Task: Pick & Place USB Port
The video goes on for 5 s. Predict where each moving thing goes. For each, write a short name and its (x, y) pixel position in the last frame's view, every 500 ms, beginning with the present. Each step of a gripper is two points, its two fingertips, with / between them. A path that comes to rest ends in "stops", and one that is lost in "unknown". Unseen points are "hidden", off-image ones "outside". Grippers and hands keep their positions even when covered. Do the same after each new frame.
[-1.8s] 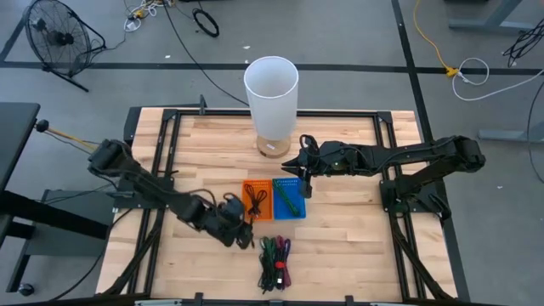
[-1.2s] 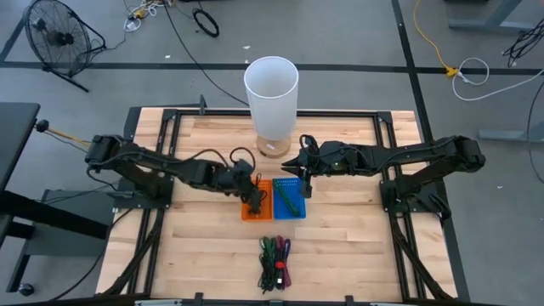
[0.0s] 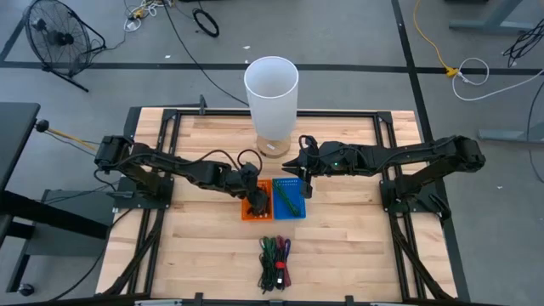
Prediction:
black cable with red strap: (280, 266) (280, 266) (280, 266) (280, 266) (280, 266) (280, 266) (279, 267) (276, 268) (281, 244) (285, 220) (288, 205)
robot's left gripper: (259, 191)/(266, 196) (271, 201)/(274, 208) (269, 211)/(271, 220) (269, 211)/(271, 220) (270, 210)/(271, 219) (270, 210)/(271, 219) (270, 210)/(271, 219) (270, 210)/(271, 219) (271, 210)/(272, 219) (281, 209)/(282, 217) (282, 207)/(283, 215)
robot's right gripper: (283, 169)/(283, 166) (287, 203)/(286, 199) (297, 245)/(296, 241) (289, 255)/(288, 250) (285, 255)/(283, 245) (284, 254)/(282, 242) (284, 255)/(281, 244) (284, 253)/(284, 252) (287, 241)/(287, 241) (305, 197)/(305, 197) (300, 191)/(300, 191)

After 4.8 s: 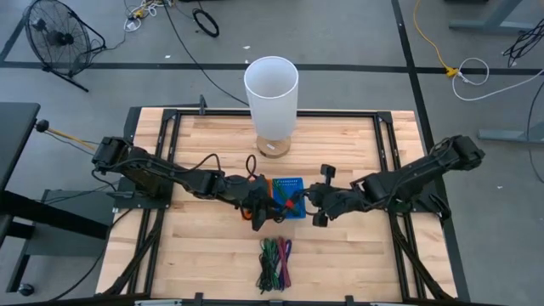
black cable with red strap: (288, 206) (287, 204) (285, 202) (278, 199) (267, 197) (259, 198) (262, 199) stops
robot's left gripper: (282, 207)/(283, 215) (282, 205)/(284, 213) (282, 206)/(283, 213) (279, 203)/(279, 204) (261, 204)/(261, 205) (253, 203)/(254, 204) (253, 202)/(255, 204) (254, 204)/(259, 208) (259, 234)/(260, 241) (256, 260)/(259, 264) (266, 272)/(270, 274)
robot's right gripper: (302, 192)/(302, 192) (299, 187)/(299, 187) (296, 184)/(296, 184) (298, 182)/(299, 179) (312, 179)/(314, 171) stops

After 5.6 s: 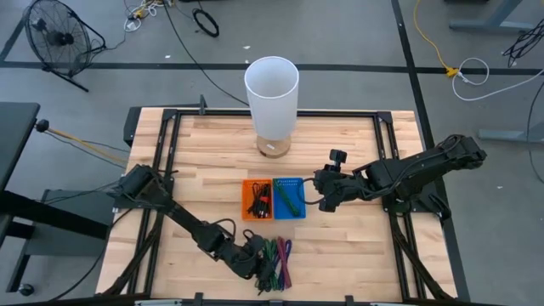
thin black cable: (264, 276) (264, 276) (265, 276) (266, 276) (262, 269) (250, 238) (238, 198) (241, 194) (246, 198) (249, 201) (250, 201)
robot's left gripper: (270, 274)/(274, 276) (264, 269)/(269, 270) (264, 262)/(270, 263) (268, 261)/(268, 261) (273, 262)/(273, 262) (256, 218)/(256, 219) (236, 178)/(236, 179) (246, 183)/(246, 183) (252, 187)/(253, 187) (252, 190)/(254, 191) (261, 193)/(262, 194)

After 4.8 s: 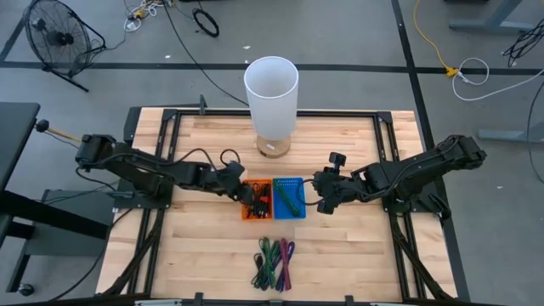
coiled black USB cable: (258, 270) (258, 270) (258, 270) (258, 270) (258, 270) (259, 270) (260, 270) (262, 268) (264, 258) (255, 223) (249, 202)
robot's left gripper: (254, 190)/(256, 191) (258, 214)/(259, 216) (247, 252)/(248, 253) (245, 270)/(247, 270) (246, 266)/(251, 267) (257, 277)/(264, 279) (257, 278)/(258, 278) (260, 276)/(260, 276) (264, 271)/(264, 271) (252, 233)/(252, 233) (249, 206)/(249, 206)

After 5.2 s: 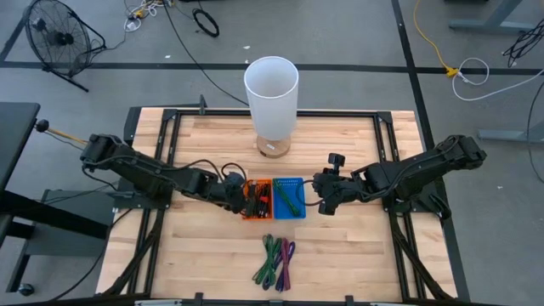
coiled green cable: (269, 261) (269, 261) (269, 261) (269, 261) (269, 261) (269, 261) (271, 262) (271, 263) (274, 270) (277, 220) (280, 196)
robot's left gripper: (250, 205)/(250, 205) (249, 204)/(252, 205) (253, 235)/(256, 237) (260, 267)/(263, 268) (262, 263)/(266, 264) (264, 255)/(271, 257) (268, 266)/(275, 267) (270, 268)/(271, 268) (274, 275)/(274, 275) (278, 224)/(279, 225) (280, 196)/(280, 197)
robot's right gripper: (313, 183)/(314, 177) (313, 183)/(314, 177) (314, 183)/(316, 177) (313, 183)/(314, 177) (313, 183)/(315, 177) (313, 183)/(315, 177) (313, 183)/(315, 177) (314, 184)/(315, 177) (314, 185)/(315, 178) (299, 197)/(300, 190) (282, 192)/(283, 184)

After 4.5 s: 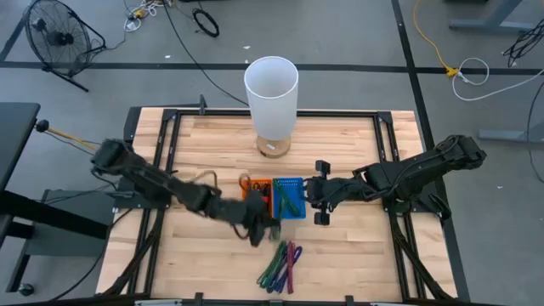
coiled green cable: (277, 220) (280, 196) (280, 189) (288, 188) (293, 193) (296, 197) (298, 197) (297, 196) (294, 195) stops
robot's left gripper: (278, 224)/(279, 225) (280, 196)/(280, 197) (282, 191)/(283, 193) (281, 190)/(281, 193) (279, 193)/(279, 196) (278, 194)/(278, 197) (278, 194)/(278, 197) (278, 194)/(278, 197) (278, 194)/(278, 197) (277, 206)/(277, 208) (272, 267)/(272, 269)
robot's right gripper: (299, 197)/(300, 190) (282, 192)/(283, 184) (278, 189)/(278, 185) (286, 181)/(287, 181) (288, 190)/(289, 190) (294, 194)/(294, 194) (295, 192)/(295, 192) (294, 193)/(295, 192) (291, 194)/(295, 187) (290, 197)/(292, 188) (290, 199)/(292, 190)

